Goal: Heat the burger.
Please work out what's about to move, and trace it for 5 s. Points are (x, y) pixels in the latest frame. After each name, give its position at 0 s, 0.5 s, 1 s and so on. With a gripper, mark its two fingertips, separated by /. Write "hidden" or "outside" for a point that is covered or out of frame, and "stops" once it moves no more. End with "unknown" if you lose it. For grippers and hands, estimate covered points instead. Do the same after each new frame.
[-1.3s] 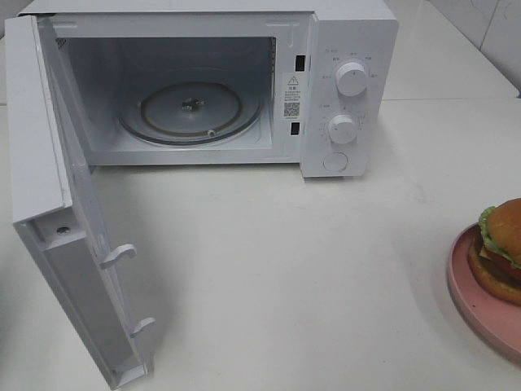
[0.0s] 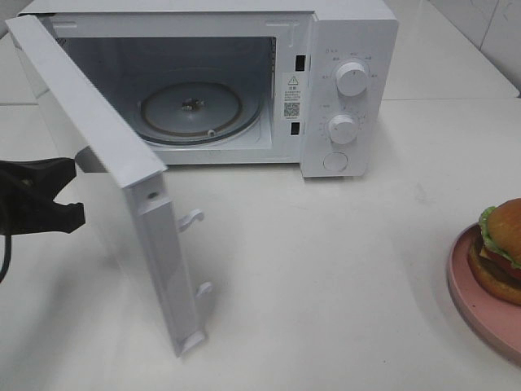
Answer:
white microwave door: (111, 169) (132, 147) (152, 125) (173, 103) stops
black robot gripper: (74, 168)/(83, 215) (132, 139)/(149, 179) (190, 110)/(215, 142) (247, 81)/(281, 106) (256, 97)/(281, 121) (264, 113)/(280, 136) (241, 159)/(244, 202) (216, 198)/(208, 261) outside outside outside

